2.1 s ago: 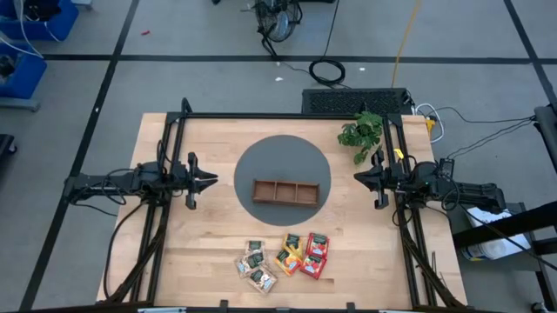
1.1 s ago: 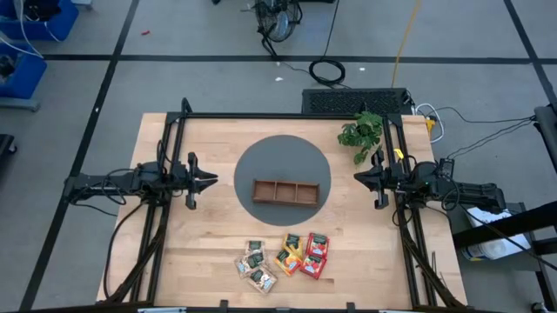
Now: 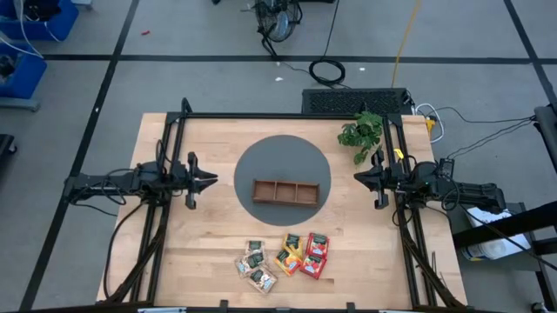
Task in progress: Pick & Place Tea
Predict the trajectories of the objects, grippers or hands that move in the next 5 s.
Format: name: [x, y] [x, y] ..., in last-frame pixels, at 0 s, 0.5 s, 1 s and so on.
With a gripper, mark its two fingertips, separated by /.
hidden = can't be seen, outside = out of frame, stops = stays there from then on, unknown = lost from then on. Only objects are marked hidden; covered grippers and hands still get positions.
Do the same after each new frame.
robot's left gripper: [219, 176]/[219, 180] [217, 173]/[217, 177] [216, 165]/[216, 168] [253, 184]/[253, 185] [288, 225]/[288, 226] [298, 244]/[297, 244] [309, 249]/[308, 251] [307, 255]/[306, 257] [309, 253]/[308, 255] stops
robot's right gripper: [352, 177]/[352, 177] [352, 177]/[352, 177] [356, 175]/[356, 175] [340, 193]/[340, 193] [335, 224]/[335, 224] [336, 244]/[336, 243] [332, 242]/[333, 235] [328, 246]/[330, 240] stops

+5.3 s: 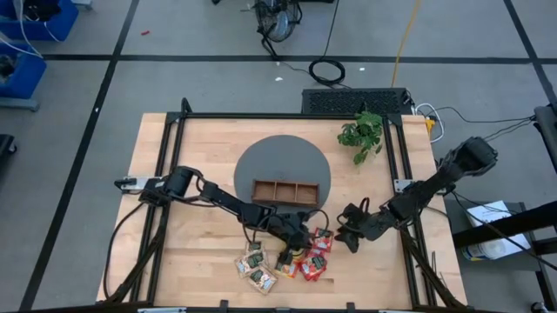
red tea bag: [321, 240] [321, 240] [321, 240] [322, 239] [323, 237] [323, 230] [320, 217] [318, 209] [315, 204] [312, 199] [311, 195]
robot's left gripper: [313, 247]/[312, 249] [315, 248]/[314, 250] [315, 247]/[314, 249] [318, 241]/[317, 243] [318, 241]/[317, 243] [318, 238]/[317, 240] [290, 229]/[289, 231] [272, 208]/[272, 210] stops
robot's right gripper: [333, 239]/[335, 233] [331, 240]/[334, 234] [328, 240]/[331, 234] [329, 240]/[331, 234] [330, 238]/[331, 235] [329, 233]/[329, 233] [328, 220]/[328, 220] [318, 185]/[318, 185] [309, 185]/[309, 185] [312, 186]/[312, 186] [310, 187]/[311, 181]

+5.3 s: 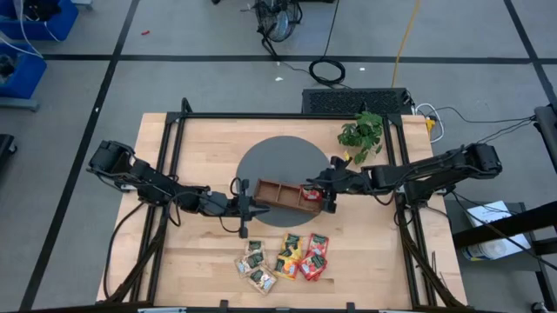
robot's right gripper: [311, 187]/[313, 179] [313, 176]/[315, 169] [308, 181]/[310, 173] [312, 184]/[313, 177] [313, 188]/[314, 182] [312, 185]/[312, 185] [310, 178]/[310, 177] [315, 186]/[315, 186] [316, 189]/[316, 188] [315, 191]/[317, 184] [312, 175]/[314, 167]

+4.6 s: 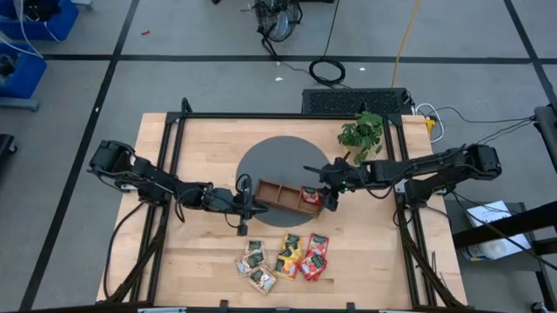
robot's right gripper: [314, 188]/[317, 180] [311, 175]/[313, 167] [306, 186]/[308, 177] [309, 187]/[311, 177] [311, 193]/[313, 184] [308, 192]/[308, 189] [304, 188]/[304, 187] [303, 190]/[303, 190] [311, 193]/[311, 193] [311, 194]/[312, 191] [304, 195]/[305, 188]

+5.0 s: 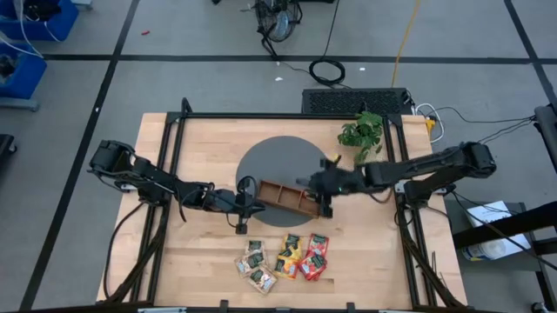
red tea bag: [312, 196] [312, 196] [312, 193] [312, 189] [312, 184] stops
robot's left gripper: [267, 208]/[266, 210] [267, 207]/[267, 209] [267, 207]/[267, 209] [267, 208]/[267, 210] [268, 235]/[267, 237] [269, 249]/[268, 251] [285, 279]/[284, 281] [287, 271]/[287, 273] [289, 267]/[288, 269] stops
robot's right gripper: [304, 195]/[305, 188] [301, 227]/[301, 227] [304, 215]/[304, 215] [307, 205]/[307, 205] [297, 221]/[297, 221] [301, 240]/[300, 234] [305, 251]/[303, 243] [297, 246]/[297, 238] [297, 246]/[296, 239] [295, 241]/[295, 241] [294, 234]/[294, 234]

